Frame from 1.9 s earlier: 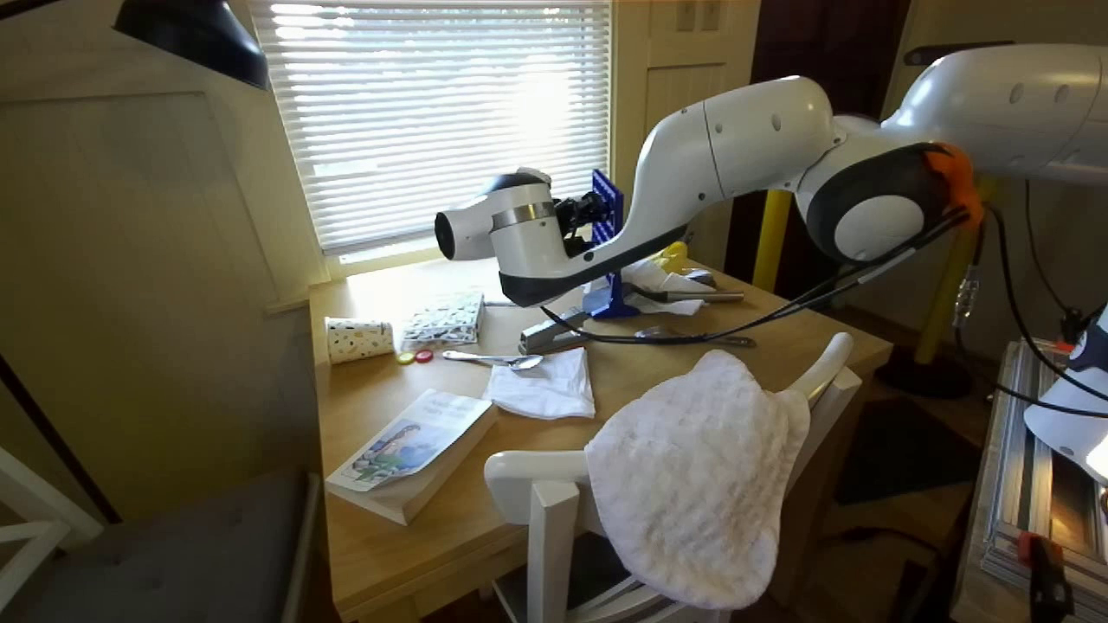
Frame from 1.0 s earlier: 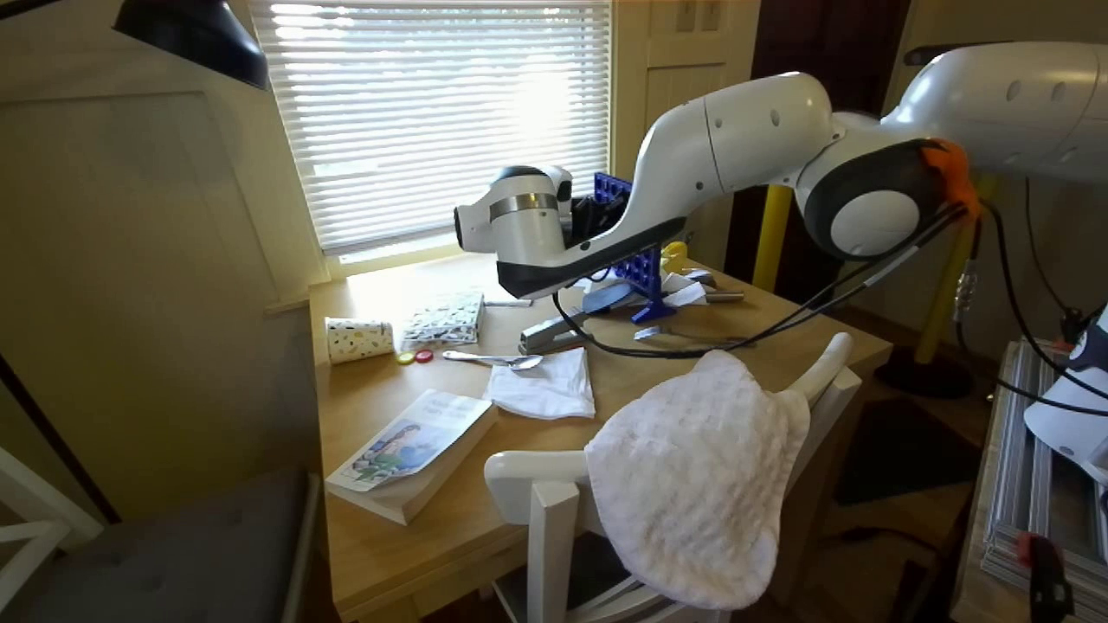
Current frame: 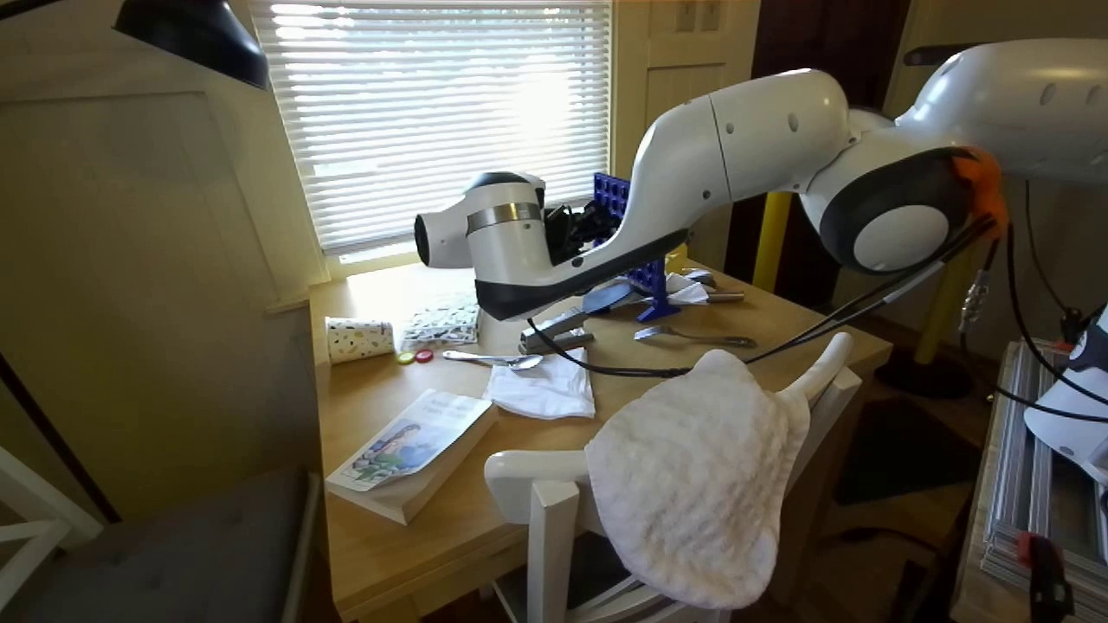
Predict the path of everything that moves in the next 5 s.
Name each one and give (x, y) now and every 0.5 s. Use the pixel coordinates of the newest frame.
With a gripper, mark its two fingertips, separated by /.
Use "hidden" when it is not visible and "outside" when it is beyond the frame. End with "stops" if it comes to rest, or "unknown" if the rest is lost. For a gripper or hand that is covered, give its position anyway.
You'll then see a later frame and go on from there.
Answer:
gripper: (617, 219)/(606, 228) (638, 155)/(627, 163) (641, 147)/(630, 155) (658, 154)/(648, 162) (658, 156)/(648, 161) (653, 159)/(641, 161) (658, 160)/(647, 163) (656, 165)/(645, 167) (643, 168)/(632, 171) stops

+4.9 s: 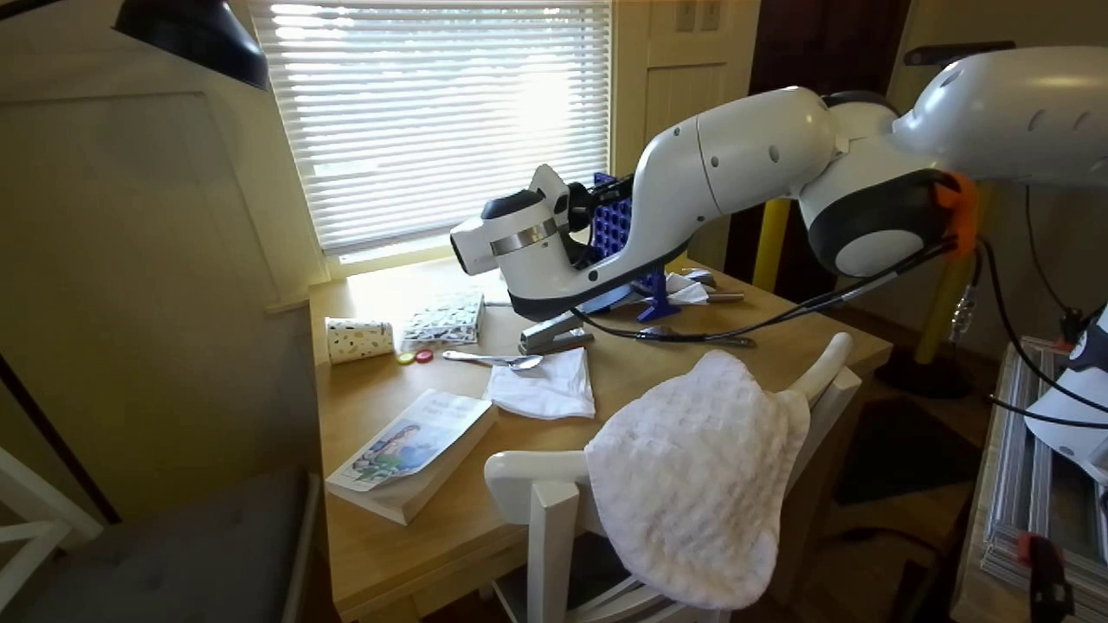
gripper: (645, 174)/(634, 176) (647, 176)/(636, 177) (652, 175)/(641, 175) (660, 174)/(649, 174) (671, 169)/(660, 169) (680, 170)/(668, 169) (682, 162)/(670, 162) (681, 164)/(669, 165) (671, 162)/(659, 163) (664, 174)/(651, 174) (664, 179)/(652, 180)

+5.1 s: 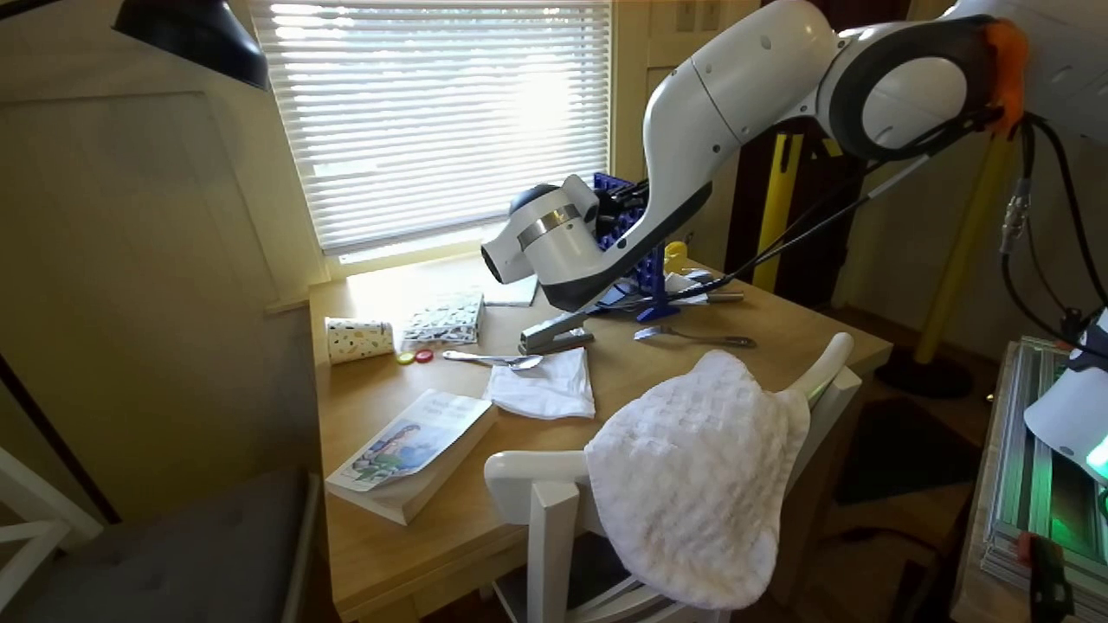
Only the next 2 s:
gripper: (665, 179)/(651, 180) (671, 179)/(641, 181) (670, 168)/(638, 169) (660, 156)/(626, 156) (639, 157)/(603, 167)

